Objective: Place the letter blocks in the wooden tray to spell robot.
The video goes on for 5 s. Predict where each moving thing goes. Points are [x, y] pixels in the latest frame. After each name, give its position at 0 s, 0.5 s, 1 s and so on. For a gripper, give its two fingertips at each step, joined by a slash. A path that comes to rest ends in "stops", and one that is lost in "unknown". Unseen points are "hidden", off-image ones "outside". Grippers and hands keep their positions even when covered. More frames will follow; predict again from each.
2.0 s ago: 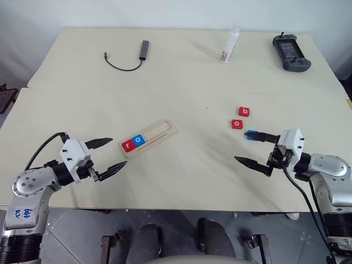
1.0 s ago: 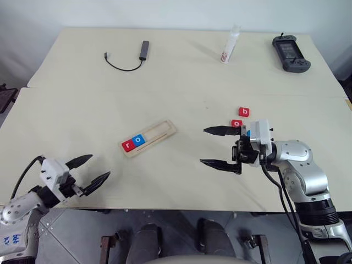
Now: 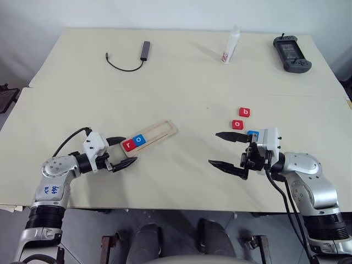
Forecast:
wooden tray: [149, 139] [162, 145] [201, 158] [203, 159] [201, 158] stops
red letter r block: [129, 145] [141, 150] [178, 155] [181, 155] [178, 155] [179, 155] [178, 155] stops
blue letter o block: [139, 140] [152, 146] [189, 155] [192, 156] [189, 155] [191, 155] [189, 155] stops
red letter b block: [244, 112] [247, 113] [244, 112] [246, 113] [241, 111] [244, 111] [242, 110] [241, 109] [241, 108] [259, 130] [250, 157]
left gripper: [126, 138]/[137, 157] [140, 143]/[147, 162] [179, 146]/[179, 167] [173, 142]/[173, 166] [147, 141]/[152, 164] [143, 139]/[152, 162] [145, 140]/[154, 163] [149, 140]/[157, 163] [150, 142]/[158, 167] [166, 139]/[170, 166] [168, 142]/[171, 169]
right gripper: [215, 134]/[208, 161] [234, 136]/[224, 161] [268, 154]/[252, 175] [285, 155]/[264, 172] [289, 134]/[267, 149] [267, 115]/[247, 125] [259, 114]/[240, 122] [247, 107]/[232, 110] [246, 106]/[236, 108] [263, 129]/[253, 131] [255, 153]/[241, 156]

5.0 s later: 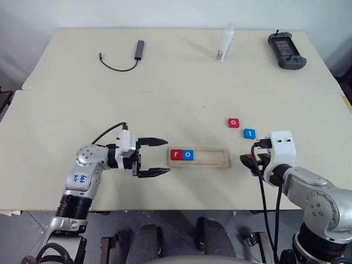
red letter b block: [249, 158] [250, 160] [251, 160] [223, 146] [201, 153] [202, 156] [205, 156] [198, 155] [202, 156] stops
blue letter t block: [249, 134] [250, 134] [251, 134] hidden [251, 134] hidden [256, 136] [246, 133] [252, 135] stops
left gripper: [168, 142]/[171, 169] [164, 142]/[168, 169] [164, 146]/[168, 174] [161, 144]/[166, 172] [160, 146]/[166, 173] [160, 146]/[166, 173] [156, 145]/[163, 170] [154, 139]/[161, 164] stops
right gripper: [255, 155]/[240, 157] [259, 141]/[250, 163] [250, 153]/[249, 168] [225, 140]/[224, 152] [202, 147]/[201, 160] [210, 139]/[209, 162] [269, 140]/[254, 160] [294, 139]/[272, 154] [261, 120]/[243, 133] [247, 119]/[229, 127] [243, 118]/[229, 121]

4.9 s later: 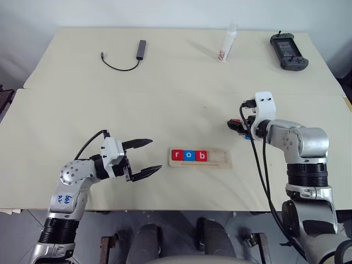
red letter o block: [235, 123] [242, 117] [255, 154] [251, 160] [252, 162] [246, 159] [220, 156] [214, 156] [213, 156] [211, 156] [210, 156]
left gripper: [153, 141]/[162, 166] [157, 135]/[165, 161] [165, 138]/[171, 164] [167, 138]/[172, 165] [166, 145]/[171, 172] [162, 145]/[168, 173] [162, 144]/[169, 172] [162, 144]/[170, 171] [163, 143]/[170, 170] [162, 143]/[169, 170] [162, 141]/[168, 168]
right gripper: [242, 119]/[227, 123] [247, 114]/[236, 117] [261, 151]/[250, 156] [268, 150]/[253, 165] [255, 147]/[254, 170] [247, 153]/[247, 166] [222, 150]/[222, 162] [218, 142]/[217, 163] [220, 151]/[220, 157] [237, 144]/[233, 150] [268, 131]/[256, 145]

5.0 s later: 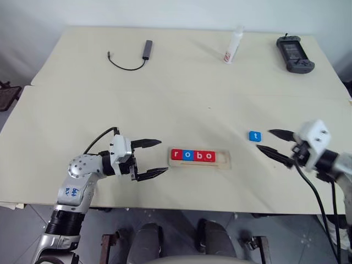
blue letter t block: [255, 136] [253, 135] [252, 135] [250, 133] [255, 146] [249, 158] [249, 159] [246, 158] [226, 156] [219, 157] [218, 156]
right gripper: [268, 131]/[256, 145] [265, 132]/[250, 141] [261, 133]/[243, 137] [257, 133]/[244, 136] [261, 146]/[249, 150] [257, 155]/[241, 162] [260, 150]/[247, 166] [245, 152]/[244, 165] [226, 150]/[226, 163] [219, 151]/[219, 166] [224, 159]/[224, 168]

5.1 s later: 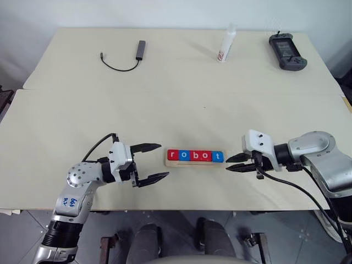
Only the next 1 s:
right gripper: [225, 161]/[225, 168] [218, 163]/[218, 165] [217, 162]/[217, 164]

